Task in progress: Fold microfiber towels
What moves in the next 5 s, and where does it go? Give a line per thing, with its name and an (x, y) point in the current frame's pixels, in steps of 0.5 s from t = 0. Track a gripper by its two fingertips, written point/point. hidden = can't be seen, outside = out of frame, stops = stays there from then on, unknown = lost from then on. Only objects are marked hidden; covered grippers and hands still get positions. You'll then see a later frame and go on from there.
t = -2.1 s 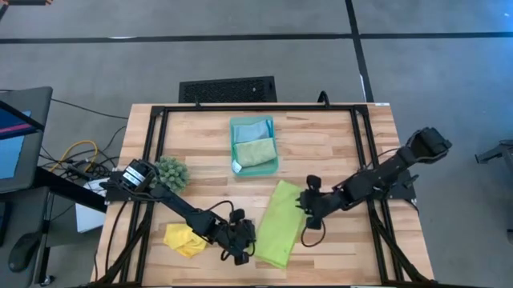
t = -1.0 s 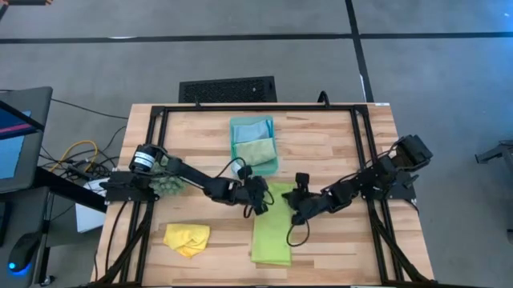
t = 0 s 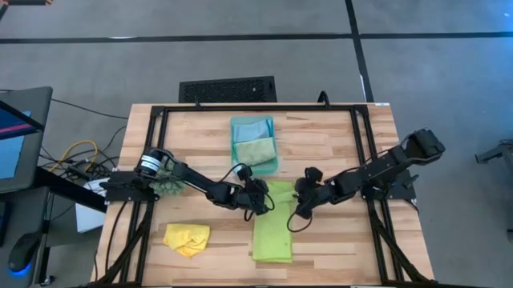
robot's left gripper: (264, 184)/(265, 186) (263, 187)/(264, 190) (263, 189)/(264, 191) (264, 186)/(265, 189) (260, 181)/(261, 184) (264, 180)/(265, 182) (260, 179)/(261, 180) (267, 187)/(267, 187) (259, 183)/(259, 183) (265, 197)/(265, 197) (260, 195)/(260, 195)
robot's right gripper: (293, 195)/(296, 187) (297, 188)/(299, 183) (295, 196)/(297, 192) (290, 193)/(290, 192) (291, 179)/(291, 177) (291, 181)/(291, 179) (294, 175)/(295, 172) (284, 217)/(283, 213) (284, 237)/(283, 236) (289, 234)/(289, 234) (287, 246)/(285, 242)

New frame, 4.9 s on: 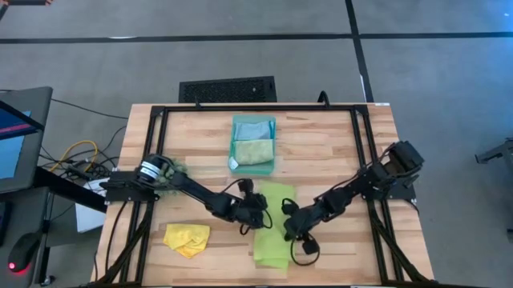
robot's left gripper: (262, 199)/(262, 199) (257, 189)/(257, 189) (249, 187)/(249, 187) (250, 185)/(250, 185) (259, 201)/(259, 201) (259, 242)/(259, 242) (271, 254)/(269, 262) (272, 244)/(270, 254) (266, 253)/(265, 261) (260, 254)/(259, 261) (262, 263)/(261, 269)
robot's right gripper: (286, 240)/(285, 238) (294, 252)/(288, 244) (294, 251)/(290, 244) (291, 247)/(288, 242) (282, 253)/(281, 251) (282, 255)/(281, 254) (282, 253)/(282, 252) (280, 251)/(280, 250) (276, 253)/(276, 252) (278, 253)/(277, 252) (287, 264)/(283, 257)

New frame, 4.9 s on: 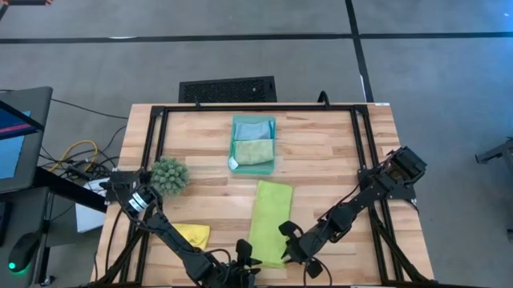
robot's left gripper: (261, 262)/(260, 269) (250, 244)/(250, 250) (265, 254)/(265, 259) (252, 228)/(254, 232) (252, 223)/(253, 228) (254, 222)/(255, 226) (255, 219)/(256, 223) stops
robot's right gripper: (284, 262)/(281, 258) (289, 246)/(285, 237) (297, 214)/(297, 209) (286, 265)/(283, 260) (291, 252)/(288, 247) (300, 253)/(298, 249) (298, 249)/(296, 242) (300, 251)/(298, 245) (297, 248)/(295, 242) stops

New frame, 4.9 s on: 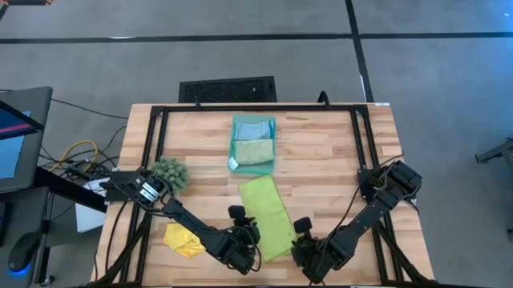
lime green microfiber towel: (268, 218) (269, 219) (269, 219) (271, 222) (273, 224) (273, 225) (273, 226) (273, 226) (275, 227) (276, 234) (276, 234)
robot's left gripper: (254, 218)/(255, 222) (253, 217)/(254, 221) (253, 217)/(254, 221) (254, 216)/(255, 220) (254, 213)/(255, 217) (253, 214)/(255, 218) (257, 229)/(257, 232) (266, 260)/(266, 261) (275, 265)/(275, 265) (271, 266)/(271, 266) (276, 269)/(274, 274)
robot's right gripper: (295, 244)/(295, 242) (298, 244)/(297, 242) (297, 246)/(295, 242) (296, 242)/(296, 241) (299, 251)/(299, 249) (300, 257)/(300, 254) (298, 262)/(295, 257) (297, 266)/(294, 261) (300, 259)/(298, 255) (297, 253)/(295, 248) (295, 252)/(294, 248)

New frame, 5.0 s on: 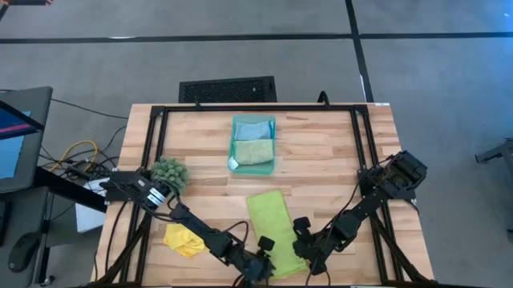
lime green microfiber towel: (276, 234) (276, 222) (277, 218) stops
robot's left gripper: (276, 269)/(274, 274) (273, 270)/(272, 272) (275, 245)/(275, 247) stops
robot's right gripper: (295, 252)/(294, 248) (300, 223)/(300, 219) (310, 245)/(309, 240) (324, 235)/(324, 230) (314, 236)/(314, 232) (319, 239)/(319, 231) (314, 236)/(315, 230) (315, 232)/(315, 232) (316, 239)/(316, 239) (318, 237)/(318, 230) (315, 235)/(315, 230)

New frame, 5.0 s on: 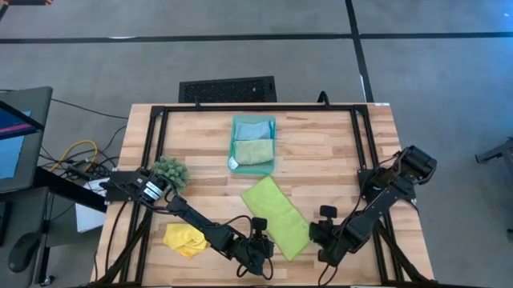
robot's right gripper: (315, 235)/(315, 230) (314, 236)/(314, 235) (320, 236)/(320, 232) (313, 235)/(313, 228) (315, 237)/(315, 235) (317, 241)/(317, 237) (318, 241)/(318, 235) (317, 241)/(317, 239) (315, 247)/(315, 244) (311, 248)/(311, 240) (312, 246)/(312, 241)

